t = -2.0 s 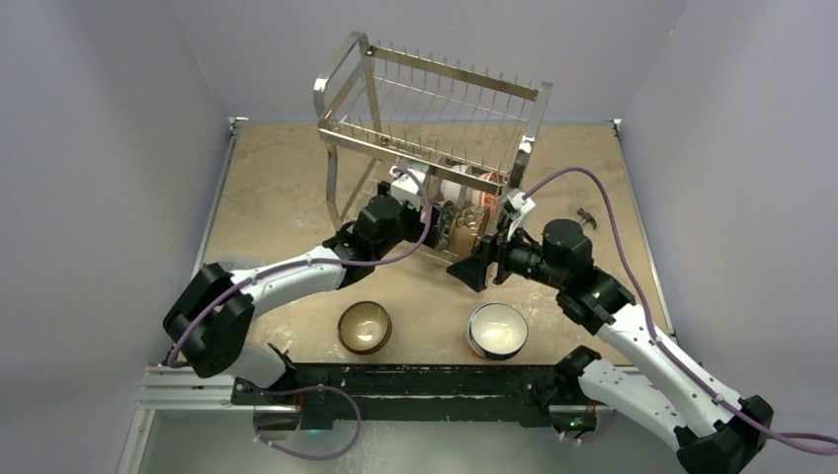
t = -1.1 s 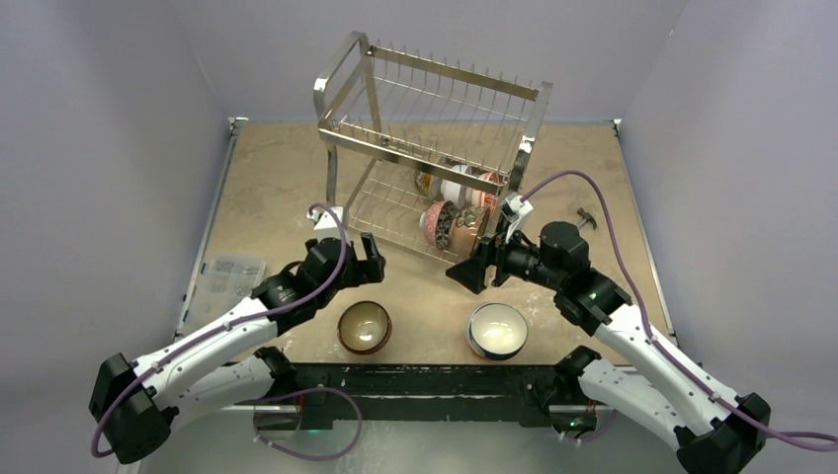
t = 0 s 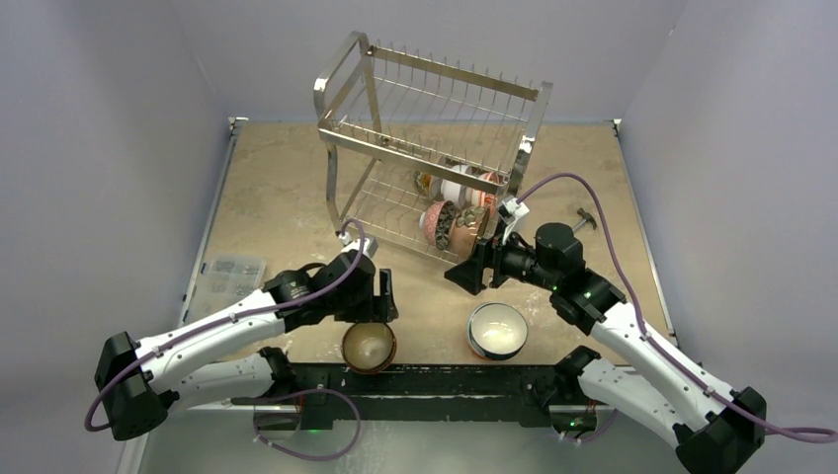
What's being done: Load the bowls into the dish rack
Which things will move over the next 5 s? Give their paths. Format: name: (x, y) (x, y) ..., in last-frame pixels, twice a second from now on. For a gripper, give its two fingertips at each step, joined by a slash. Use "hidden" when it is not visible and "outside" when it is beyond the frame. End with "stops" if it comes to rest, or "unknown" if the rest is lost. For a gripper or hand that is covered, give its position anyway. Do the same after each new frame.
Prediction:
brown bowl with beige interior: (369, 346) (369, 347) (378, 342) (395, 324) (403, 293) (411, 263) (420, 259) (429, 257) (432, 257) (433, 258) (440, 258)
robot's left gripper: (367, 314)/(396, 314) (378, 335)/(403, 338) (399, 344)/(404, 345) (435, 320)/(436, 320) (441, 304)/(442, 305) (422, 275)/(423, 276) (432, 292)/(433, 293) (438, 290)/(438, 292) (440, 292)/(440, 293) (439, 292)/(440, 294) (434, 272)/(440, 297)
robot's right gripper: (446, 272)/(468, 257) (446, 273)/(467, 258) (447, 274)/(469, 259) (448, 273)/(470, 259) (447, 267)/(470, 252) (444, 274)/(463, 262) (440, 279)/(455, 273) (433, 278)/(447, 276) (433, 276)/(443, 276) (435, 278)/(446, 278) (439, 279)/(453, 280)

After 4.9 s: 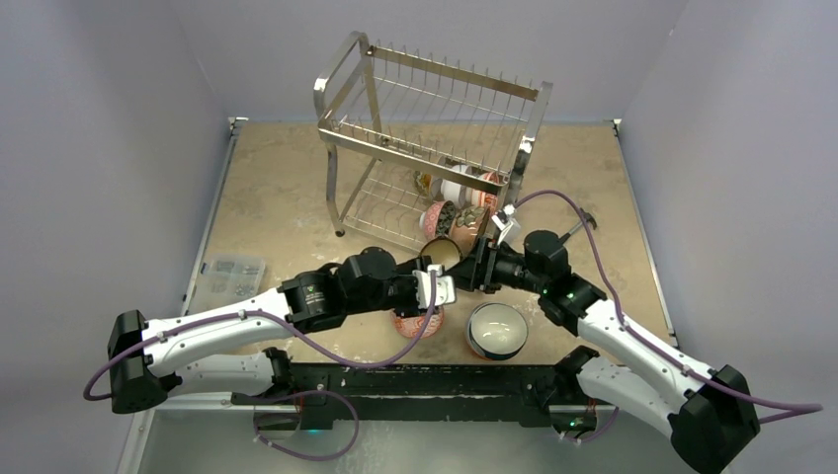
brown bowl with beige interior: (440, 258) (441, 262) (443, 266) (433, 271) (434, 275) (445, 277) stops
robot's left gripper: (437, 276)/(440, 298) (407, 245)/(438, 277) (406, 259)/(434, 269) (429, 262)/(430, 262) (420, 268)/(421, 269) (426, 254)/(439, 259) (406, 248)/(437, 257) (413, 258)/(433, 264) (420, 272)/(435, 276) (437, 283)/(448, 286) (438, 283)/(448, 285)

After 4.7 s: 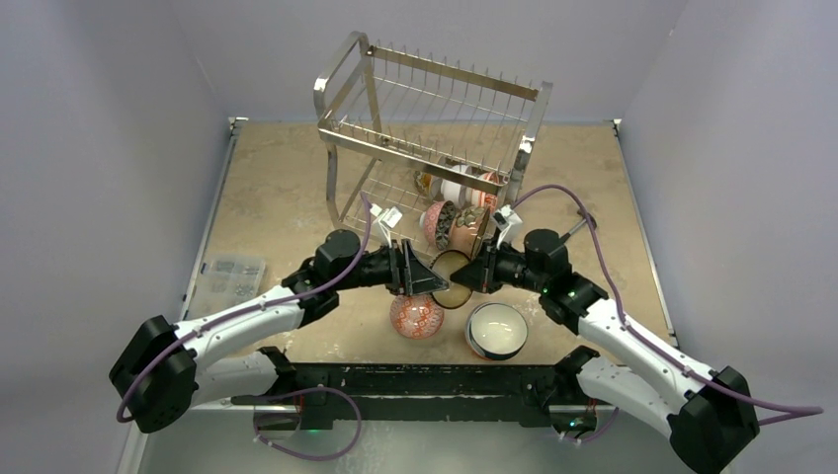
brown bowl with beige interior: (450, 279) (443, 279) (435, 277) (418, 245) (402, 214) (392, 208) (396, 210) (403, 209) (398, 205) (403, 202) (406, 201)
robot's left gripper: (437, 282)/(447, 284) (434, 288)/(444, 289) (422, 283)/(429, 280) (396, 253)/(403, 249) (390, 221)/(402, 218) (376, 214)/(395, 215) (381, 217)/(403, 224) (387, 213)/(409, 222) (378, 205)/(401, 214) (383, 188)/(384, 189) (380, 179)/(381, 180)
robot's right gripper: (450, 276)/(452, 275) (438, 273)/(454, 265) (438, 274)/(458, 263) (440, 275)/(460, 265) (442, 275)/(463, 266) (443, 275)/(466, 267) stops

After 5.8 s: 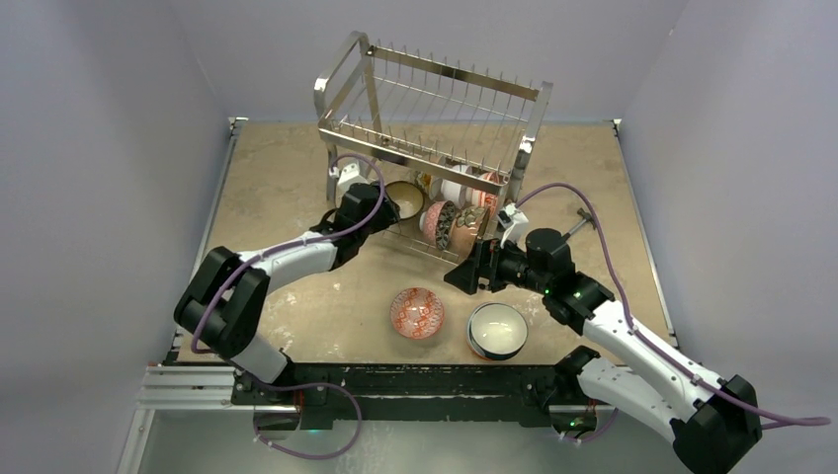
brown bowl with beige interior: (403, 200) (408, 217) (421, 245) (430, 267) (434, 275) (435, 278) (437, 280) (437, 281) (437, 281) (435, 278) (426, 267)
robot's left gripper: (382, 213)/(396, 207) (378, 216)/(379, 215) (380, 221)/(381, 220) (415, 268)/(417, 268) (413, 262)/(415, 262) (396, 245)/(428, 248) (410, 266)/(432, 266) (413, 287)/(432, 284) (425, 287)/(436, 281) (426, 292)/(435, 285) (413, 277)/(422, 268)
robot's right gripper: (445, 276)/(470, 269) (446, 276)/(471, 268) (443, 274)/(466, 266) (437, 275)/(458, 269) (450, 270)/(451, 270) (450, 274)/(451, 274) (449, 276)/(450, 275) (447, 277)/(448, 276) (446, 276)/(447, 275) (443, 275)/(451, 272) (436, 272)/(457, 264)

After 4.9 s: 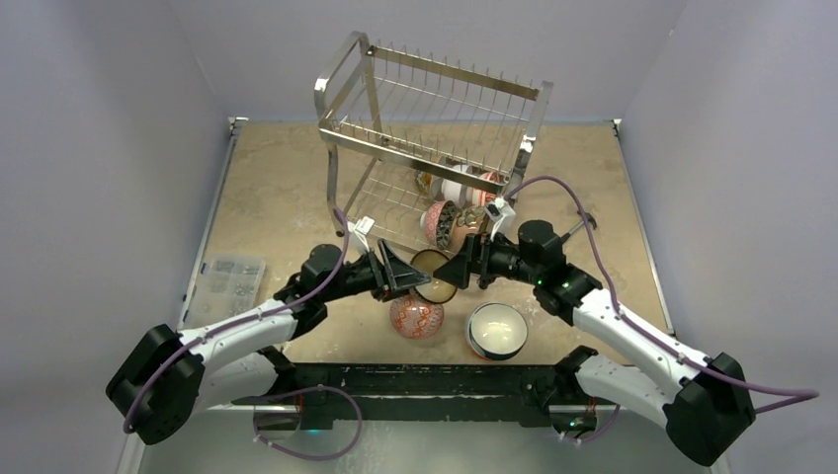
brown bowl with beige interior: (433, 276) (410, 239) (389, 200) (386, 192) (388, 191) (395, 185) (399, 181) (387, 195) (409, 235) (423, 260) (429, 273)
robot's left gripper: (420, 285)/(429, 277) (396, 249)/(403, 239) (377, 210)/(390, 204) (370, 201)/(390, 197) (373, 190)/(396, 191) (378, 169)/(400, 174) (380, 161)/(381, 161) (365, 177)/(367, 177) (383, 210)/(385, 211) (414, 240)/(416, 241) (410, 232)/(411, 233)

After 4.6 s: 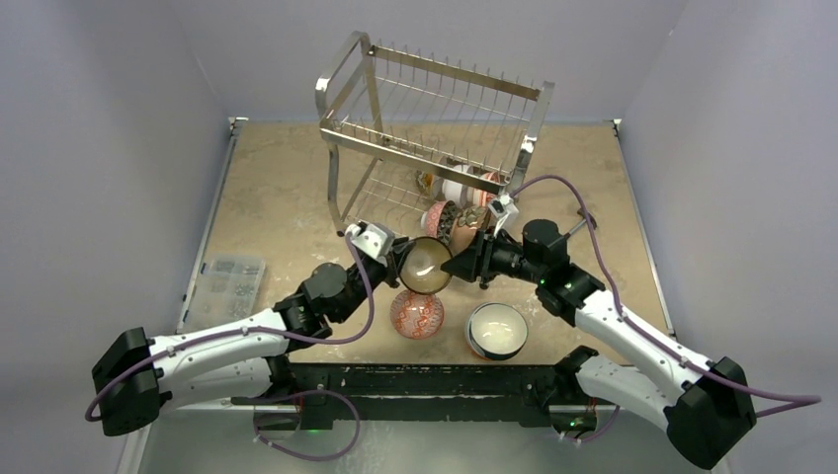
brown bowl with beige interior: (426, 264) (431, 276) (439, 288) (441, 286) (441, 288) (444, 289) (446, 289) (446, 289) (440, 284) (414, 249) (398, 205)
robot's left gripper: (413, 238)/(414, 239) (404, 230)/(410, 234) (392, 239)/(424, 245) (410, 281)/(422, 271) (421, 290)/(426, 281) (431, 299)/(440, 289) (433, 300)/(447, 290) (432, 302)/(444, 294) (427, 297)/(439, 288) (400, 265)/(413, 254) (385, 217)/(400, 208)
robot's right gripper: (441, 266)/(447, 264) (446, 272)/(446, 272) (455, 282)/(455, 282) (457, 282)/(457, 282) (451, 283)/(451, 283) (452, 283)/(452, 283) (453, 283)/(453, 283) (456, 280)/(457, 280) (452, 279)/(460, 276) (451, 272)/(465, 267) (453, 273)/(469, 268)

